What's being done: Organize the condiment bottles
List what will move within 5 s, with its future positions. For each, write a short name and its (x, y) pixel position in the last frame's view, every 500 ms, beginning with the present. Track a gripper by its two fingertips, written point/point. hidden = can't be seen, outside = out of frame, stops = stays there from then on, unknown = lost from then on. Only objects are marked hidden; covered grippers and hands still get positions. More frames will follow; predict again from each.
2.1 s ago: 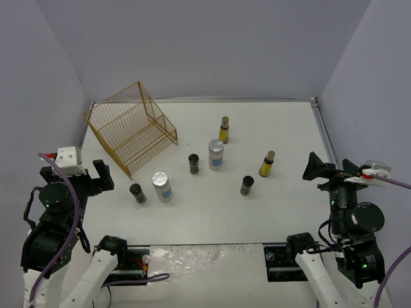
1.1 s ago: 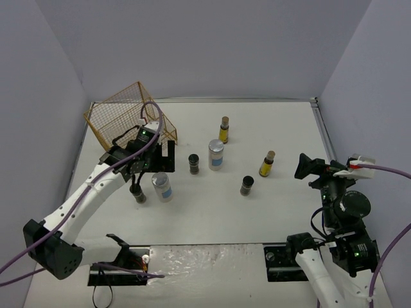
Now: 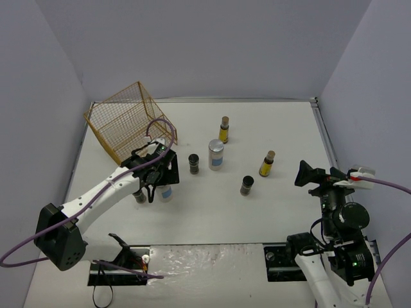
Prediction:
silver-lidded jar with blue label: (162, 187) (164, 183) (162, 166) (121, 105) (109, 96) (104, 100) (104, 114) (111, 127) stops
robot's left gripper: (155, 182)/(174, 180) (159, 182)/(171, 181) (156, 164)/(170, 163) (114, 106)/(129, 102) (100, 93)/(113, 88) (96, 97)/(108, 91) (96, 108)/(107, 102) (103, 122)/(114, 116) (100, 124)/(119, 113) (121, 109)/(144, 102) (206, 143)/(223, 155)

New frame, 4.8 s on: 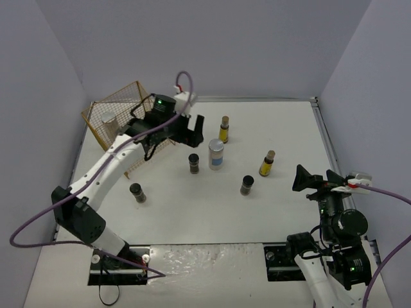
silver-lidded jar with blue label: (216, 155) (216, 155) (216, 155) (205, 127) hidden (114, 92) (120, 98) (124, 108) (126, 118) stops
robot's left gripper: (183, 131)/(202, 139) (211, 146)/(227, 158) (215, 147)/(223, 153) (206, 130)/(216, 136) (103, 78)/(119, 74) (105, 88)/(118, 83) (112, 95)/(124, 91) (118, 106)/(129, 102) (116, 109)/(134, 103) (118, 103)/(138, 95) (166, 115)/(187, 118)
robot's right gripper: (300, 165)/(327, 169) (298, 166)/(324, 169) (297, 166)/(324, 168) (297, 166)/(324, 168) (297, 166)/(324, 168) (297, 166)/(324, 168) (297, 166)/(323, 168) (297, 166)/(323, 168) (297, 166)/(323, 168) (295, 164)/(321, 166) (276, 152)/(300, 153)

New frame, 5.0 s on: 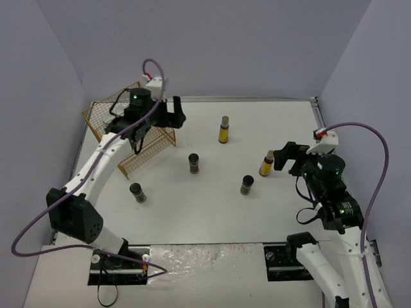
yellow-labelled bottle with tan cap: (224, 130) (224, 130) (224, 130) (224, 130) (222, 134) (196, 110) (170, 97) hidden hidden hidden (144, 130)
robot's left gripper: (166, 115)/(187, 118) (210, 126)/(226, 135) (216, 121)/(231, 129) (225, 120)/(236, 126) (229, 123)/(232, 125) (206, 104)/(211, 105) (145, 91)/(150, 90) (133, 99)/(138, 97) (137, 110)/(142, 108) (140, 116)/(145, 115) (133, 120)/(152, 114)
robot's right gripper: (276, 152)/(300, 153) (272, 154)/(296, 154) (271, 158)/(295, 157) (270, 160)/(293, 159) (268, 162)/(291, 161) (268, 163)/(291, 161) (267, 164)/(290, 161) (267, 167)/(289, 163) stops

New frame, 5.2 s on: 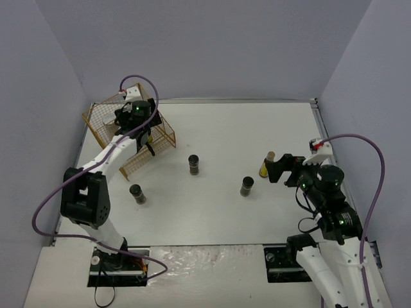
yellow-labelled bottle with tan cap: (266, 164) (266, 164) (266, 164) (265, 164) (236, 161) (202, 170) (190, 178) stops
robot's left gripper: (132, 121)/(153, 114) (126, 124)/(150, 119) (124, 158)/(148, 158) (124, 160)/(148, 160) (123, 160)/(147, 160) (121, 160)/(145, 160) (122, 160)/(146, 160) (137, 159)/(159, 162) (170, 164)/(190, 172) (180, 167)/(197, 173) (186, 171)/(197, 175)
robot's right gripper: (267, 163)/(290, 163) (264, 155)/(285, 159) (262, 151)/(279, 154) (267, 154)/(272, 154) (235, 153)/(239, 152) (190, 170)/(194, 167) (183, 173)/(188, 169) (184, 173)/(201, 160) (242, 158)/(268, 152) (260, 164)/(286, 161) (259, 166)/(285, 163)

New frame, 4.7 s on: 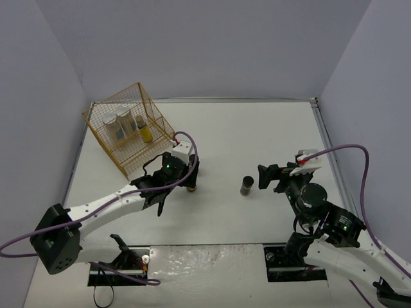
yellow-labelled bottle with tan cap: (191, 178) (191, 178) (191, 178) (168, 155) (137, 133) (121, 122) (124, 127) (129, 137) stops
robot's left gripper: (181, 169)/(197, 174) (186, 171)/(197, 174) (190, 171)/(195, 172) (178, 162)/(183, 163) (119, 113)/(125, 111) (115, 110)/(120, 109) (118, 112)/(123, 110) (125, 128)/(129, 127) (118, 129)/(133, 123) (131, 136)/(153, 131) (126, 183)/(148, 178)

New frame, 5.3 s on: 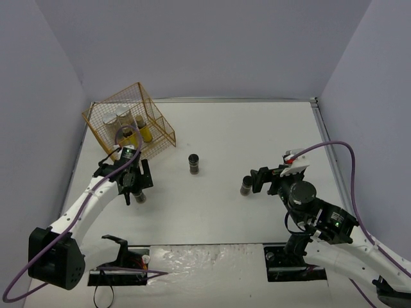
small black-capped spice shaker: (137, 193) (141, 193) (147, 172) (150, 137) (152, 129) (158, 136) (156, 135) hidden hidden (156, 135) (156, 135)
robot's left gripper: (130, 190)/(149, 185) (139, 188)/(147, 187) (147, 156)/(154, 155) (150, 126)/(157, 124) (152, 125)/(159, 123) (155, 130)/(162, 127) (153, 132)/(168, 126) (156, 134)/(178, 131) (184, 155)/(204, 158) (189, 160)/(204, 163) (191, 159)/(199, 160)

